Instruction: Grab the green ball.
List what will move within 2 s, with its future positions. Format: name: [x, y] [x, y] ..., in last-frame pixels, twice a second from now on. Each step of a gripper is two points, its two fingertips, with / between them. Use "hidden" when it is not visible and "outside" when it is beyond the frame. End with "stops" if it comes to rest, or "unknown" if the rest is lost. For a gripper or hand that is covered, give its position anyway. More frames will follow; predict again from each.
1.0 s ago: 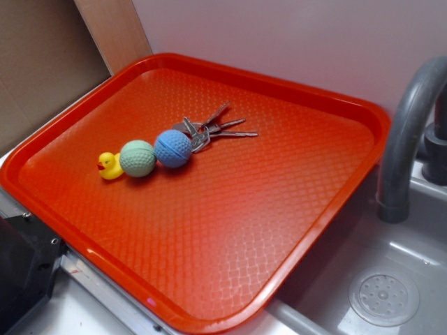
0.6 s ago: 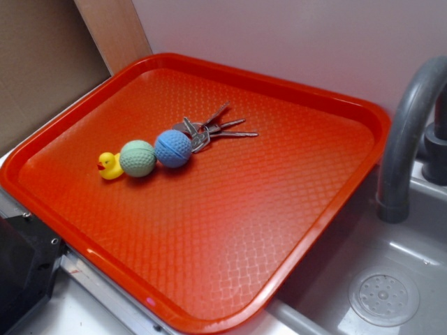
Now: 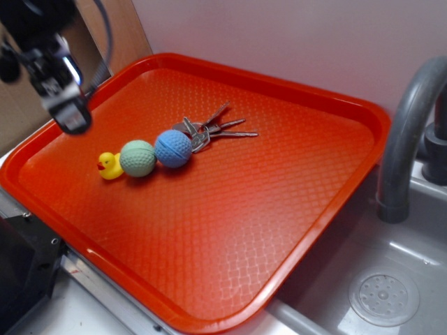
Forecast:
green dimpled ball: [138, 158] [138, 158] [138, 158] [131, 153] [87, 81]
blue dimpled ball: [172, 149] [173, 149] [174, 149] [176, 149] [191, 147]
black robot gripper: [78, 128]/[73, 85] [111, 158]/[103, 113] [145, 188]/[133, 141] [132, 178]/[125, 138] [93, 102]/[82, 68]

